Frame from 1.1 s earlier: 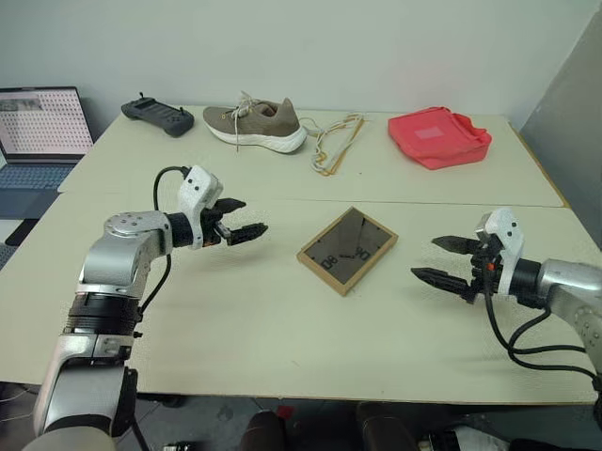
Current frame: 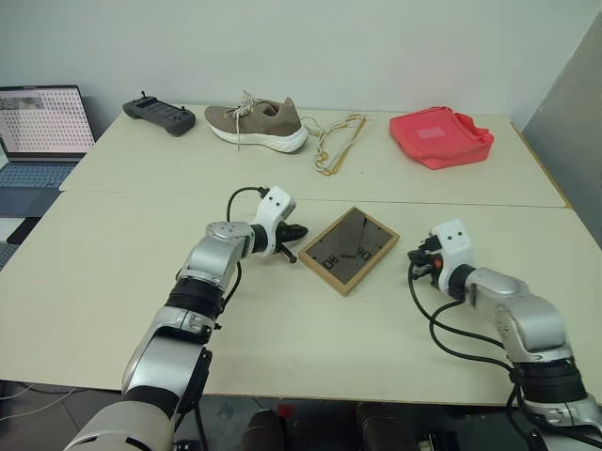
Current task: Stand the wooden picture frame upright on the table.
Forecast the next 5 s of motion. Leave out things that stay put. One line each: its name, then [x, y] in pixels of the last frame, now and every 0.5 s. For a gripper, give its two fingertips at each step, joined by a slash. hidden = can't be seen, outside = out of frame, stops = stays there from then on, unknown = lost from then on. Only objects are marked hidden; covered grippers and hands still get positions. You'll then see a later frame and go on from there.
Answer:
wooden picture frame: [348, 251] [345, 255] [335, 266] [335, 266] [335, 266] [321, 270] [318, 260] [315, 223] [318, 227] [320, 232] [319, 237]
left gripper: [309, 231]/[303, 228] [313, 256]/[308, 253] [300, 284]/[296, 283] [294, 296]/[288, 296] [309, 285]/[297, 292] [328, 281]/[318, 290] [324, 278]/[318, 283] [315, 244]/[310, 249] [316, 247]/[311, 252] stops
right gripper: [407, 255]/[411, 252] [380, 251]/[383, 247] [365, 264]/[369, 262] [370, 262]/[374, 259] [369, 262]/[373, 259] [350, 269]/[353, 267] [355, 254]/[360, 250] [355, 189]/[367, 178] [359, 209]/[373, 189] [364, 230]/[379, 201] [395, 237]/[412, 196]

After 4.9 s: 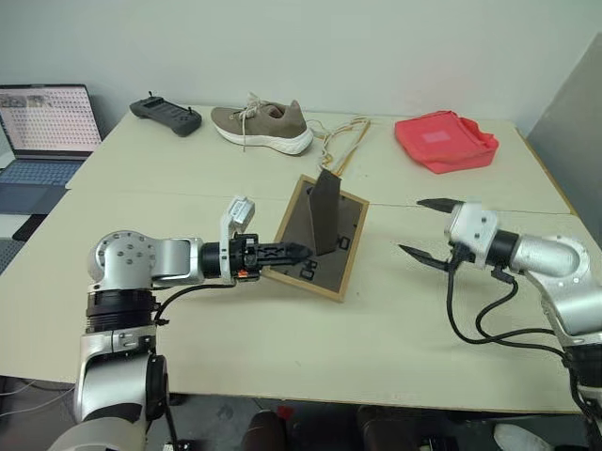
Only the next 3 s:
wooden picture frame: [317, 238] [325, 239] [330, 244] [337, 219] [346, 173] [352, 192] [358, 207]
left gripper: [313, 252]/[308, 256] [321, 251]/[315, 256] [326, 256]/[318, 262] [315, 244]/[306, 251] [289, 227]/[277, 229] [301, 248]/[270, 226] [308, 247]/[279, 223]
right gripper: [398, 245]/[417, 202] [376, 229]/[381, 191] [357, 232]/[352, 207] [355, 215]/[356, 206] [351, 203]/[357, 196] [345, 222]/[354, 217] [355, 251]/[373, 238]

